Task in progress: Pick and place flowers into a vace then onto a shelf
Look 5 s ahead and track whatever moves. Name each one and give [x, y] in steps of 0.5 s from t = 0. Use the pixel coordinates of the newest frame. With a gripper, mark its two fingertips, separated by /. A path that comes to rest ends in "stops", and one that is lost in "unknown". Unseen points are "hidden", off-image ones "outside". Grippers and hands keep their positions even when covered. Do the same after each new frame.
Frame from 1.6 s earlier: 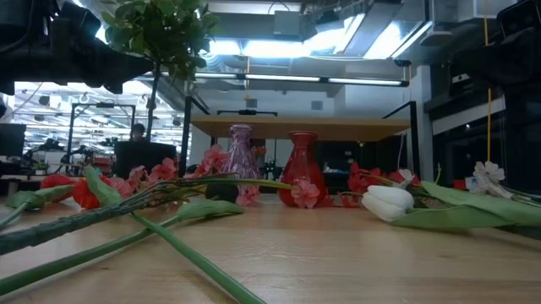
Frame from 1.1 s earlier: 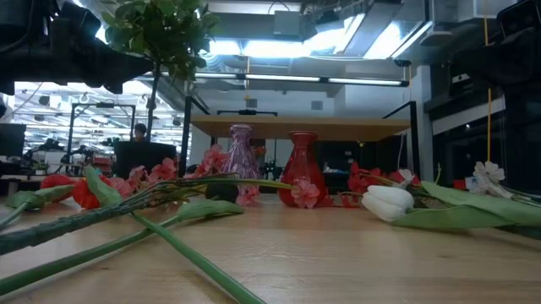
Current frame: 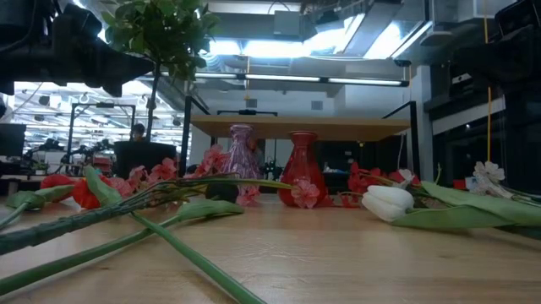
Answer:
robot's right gripper: [458, 57]/[458, 57] [443, 63]/[443, 63] [434, 56]/[434, 56] [412, 59]/[412, 59] [430, 58]/[430, 58] [484, 35]/[484, 35] [464, 67]/[464, 70] [457, 73]/[455, 88] [469, 122]/[467, 141] [451, 184]/[458, 190] [451, 206]/[458, 208]

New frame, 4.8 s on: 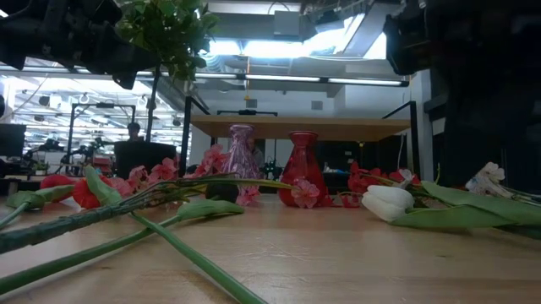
white tulip: [452, 210] [451, 211] [450, 212] [448, 212] [451, 213] [435, 176] [419, 140] [406, 93] [398, 73] [379, 55] [353, 35]
robot's right gripper: [450, 188]/[458, 194] [444, 215]/[452, 218] [429, 216]/[439, 219] [429, 218]/[439, 221] [431, 246]/[441, 244] [435, 237]/[437, 237] [401, 174]/[401, 174] [358, 96]/[358, 97] [350, 58]/[350, 59] [346, 26]/[345, 26] outside

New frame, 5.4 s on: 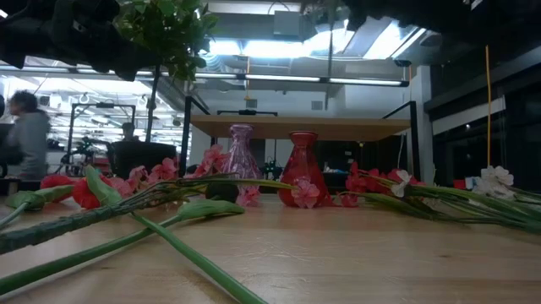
white tulip: [332, 19] [318, 39] [303, 59] [300, 78] [300, 98] [284, 107] stops
robot's left gripper: [163, 59]/[163, 59] [163, 58]/[163, 58] [163, 57]/[163, 57] [164, 55]/[164, 55] [164, 55]/[164, 55] [164, 55]/[164, 55] [166, 58]/[166, 58] [163, 56]/[163, 56] [163, 56]/[163, 56] [160, 75]/[160, 75] [153, 88]/[153, 88]
robot's right gripper: outside [299, 2]/[299, 2] [288, 36]/[288, 36] [285, 59]/[285, 59] [286, 80]/[286, 82] [287, 88]/[287, 93] [303, 70]/[301, 78] [328, 61]/[325, 68] [333, 57]/[333, 58] stops

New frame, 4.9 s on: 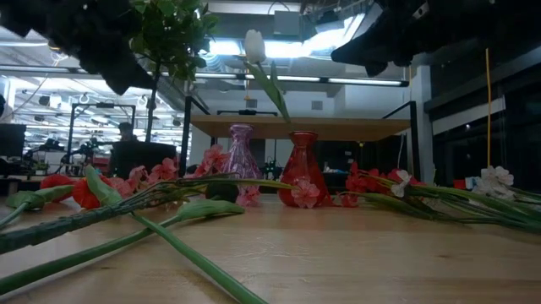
pink blossom bunch: [161, 193] [161, 193] [161, 193] [161, 193] [161, 193] [161, 193] [161, 193] [158, 194] [153, 194] [152, 155] [135, 92]
red tulip: [144, 222] [144, 222] [144, 222] [144, 222] [144, 222] [144, 222] [144, 222] [142, 223] [93, 223] [58, 223] [54, 223]
robot's left gripper: [154, 86]/[154, 86] [162, 86]/[162, 86] [146, 95]/[146, 95] [148, 143]/[148, 143] [170, 149]/[170, 149] [169, 150]/[171, 149] [166, 151]/[183, 146] [134, 203]/[158, 203] [146, 208]/[158, 207] [144, 171]/[145, 171] [120, 95]/[121, 95]
robot's right gripper: [333, 60]/[333, 60] [335, 66]/[335, 66] [343, 83]/[342, 83] [347, 91]/[346, 91] [348, 95]/[348, 95] [349, 95]/[348, 95] [349, 95]/[348, 96] [351, 99]/[350, 99] stops

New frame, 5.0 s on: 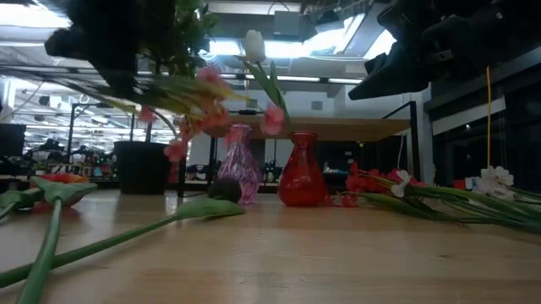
pink blossom bunch: [135, 92] [128, 47] [152, 13] [208, 12] [254, 8] [294, 9] [309, 13] [311, 16] [311, 17] [311, 13] [311, 7]
red tulip: [54, 223] [54, 223] [54, 223] [117, 222] [120, 223] stops
robot's left gripper: [120, 95]/[121, 95] [118, 56]/[118, 56] outside outside outside outside outside outside outside outside outside
robot's right gripper: [352, 100]/[351, 100] [348, 93]/[347, 94] [358, 73]/[357, 74] [376, 0]/[374, 1] outside outside outside outside outside outside outside

